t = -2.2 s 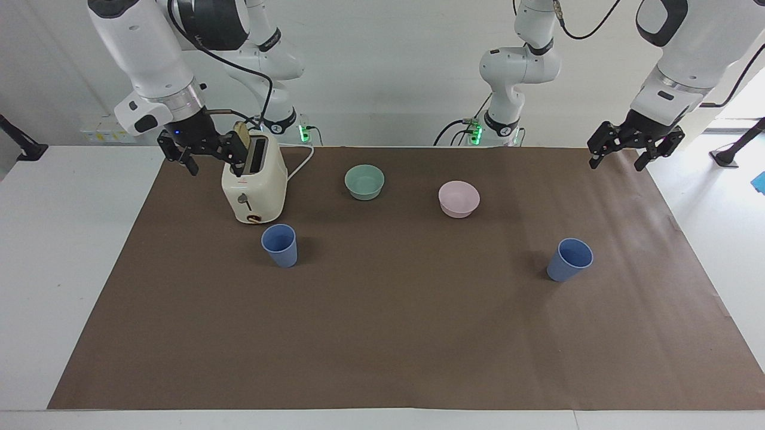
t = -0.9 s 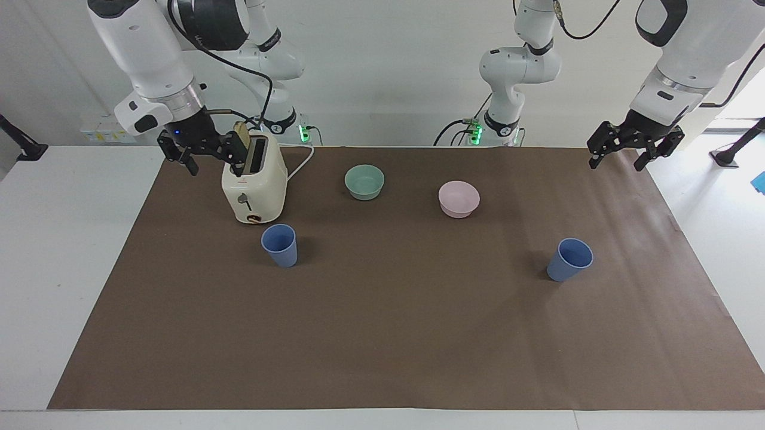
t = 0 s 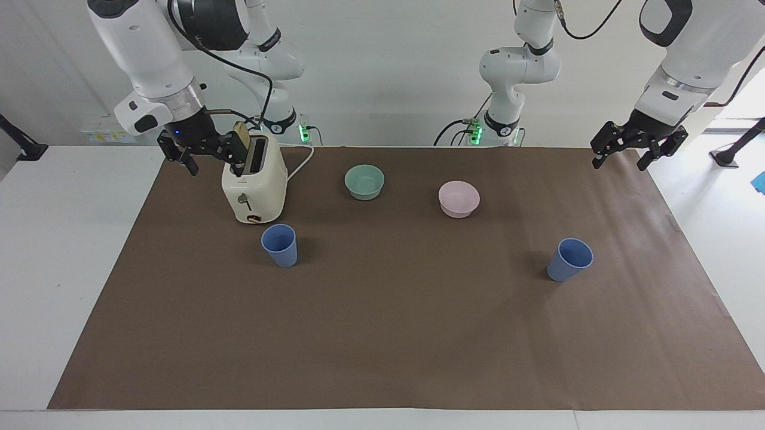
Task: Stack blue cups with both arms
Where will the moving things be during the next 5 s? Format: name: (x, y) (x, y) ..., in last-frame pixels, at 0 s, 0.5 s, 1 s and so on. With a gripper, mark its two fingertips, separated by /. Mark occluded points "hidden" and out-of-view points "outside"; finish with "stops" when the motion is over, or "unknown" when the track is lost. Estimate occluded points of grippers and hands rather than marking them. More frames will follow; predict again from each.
blue cup: (570, 259) (570, 259) (570, 259) (570, 259) (570, 259) (570, 259) (570, 259) (570, 259) (570, 261) (541, 262) (487, 256)
robot's left gripper: (598, 165)/(640, 167) (599, 166)/(641, 167) (595, 174)/(637, 177) (588, 196)/(629, 200) (580, 217)/(619, 220) (569, 239)/(605, 242) (579, 252)/(605, 254) (579, 259)/(595, 261) (586, 262)/(588, 262) (556, 262)/(558, 263) (499, 256)/(501, 256)

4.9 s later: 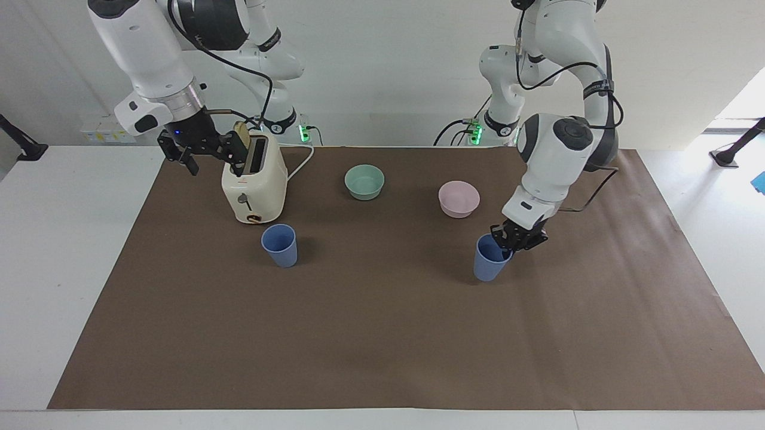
blue cup: (493, 257) (451, 253) stops
blue cup: (280, 245) (280, 245) (280, 245) (280, 245) (280, 245) (280, 245) (279, 246) (277, 248) (277, 245) (345, 230) (392, 223)
robot's left gripper: (507, 257)/(509, 257) (464, 253)/(466, 253) (449, 251)/(474, 251) (486, 232)/(522, 232) (558, 187)/(599, 190) (586, 165)/(628, 169) (593, 165)/(635, 168) stops
robot's right gripper: (198, 172)/(238, 174) (198, 172)/(238, 174) (197, 172)/(238, 174) (200, 180)/(240, 181) (226, 219)/(263, 220) (239, 238)/(274, 239) (250, 246)/(274, 246) (262, 248)/(264, 248) (260, 243)/(262, 243) (328, 225)/(330, 225) (373, 217)/(375, 217)

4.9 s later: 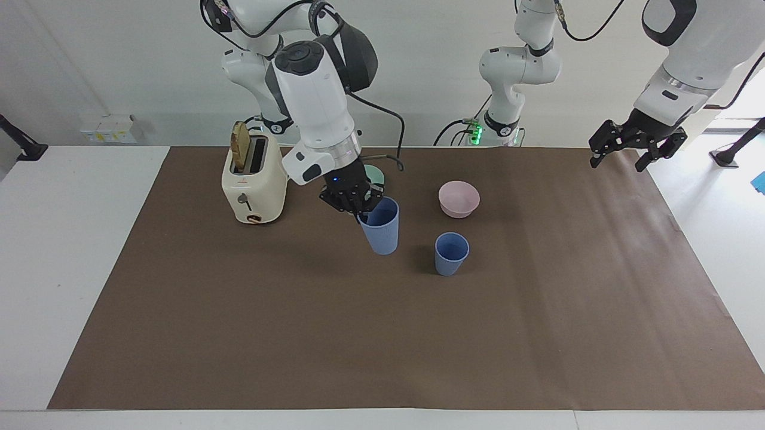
blue cup: (380, 225) (423, 217) (446, 220) (459, 224) (456, 231) (451, 238) (454, 248) stops
robot's right gripper: (362, 221)/(364, 221) (404, 213)/(406, 213) (431, 218)/(433, 218) (442, 221)/(444, 221) (438, 228)/(440, 228) (433, 234)/(435, 234) (432, 242)/(437, 242) (417, 240)/(449, 240) (371, 225)/(411, 227) (298, 206)/(342, 207) (236, 189)/(281, 189)

